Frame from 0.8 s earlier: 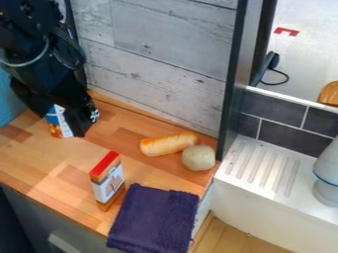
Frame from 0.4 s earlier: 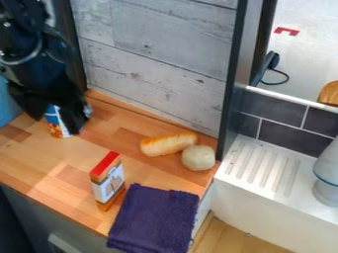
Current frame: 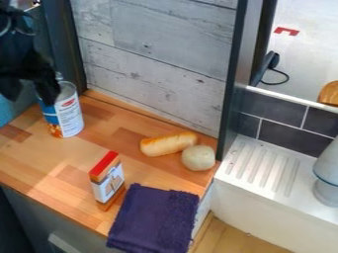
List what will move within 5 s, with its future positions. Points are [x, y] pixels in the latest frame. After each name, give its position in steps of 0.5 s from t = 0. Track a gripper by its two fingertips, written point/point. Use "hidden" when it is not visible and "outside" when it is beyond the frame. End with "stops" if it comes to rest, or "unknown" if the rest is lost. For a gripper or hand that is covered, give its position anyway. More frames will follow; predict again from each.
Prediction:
blue and white tin can: [61, 109] [61, 109] [61, 109] [61, 109] [61, 109] [60, 110] [60, 116] [59, 129] [59, 143] [63, 153] [64, 162]
black robot gripper: [13, 101]/[50, 105] [10, 80]/[45, 83] [18, 77]/[51, 79] [25, 76]/[57, 78] [35, 80]/[66, 82] [44, 85]/[75, 88] [46, 95]/[77, 98] [45, 106]/[78, 107] [44, 117]/[79, 117] [50, 126]/[84, 127] [51, 134]/[87, 136]

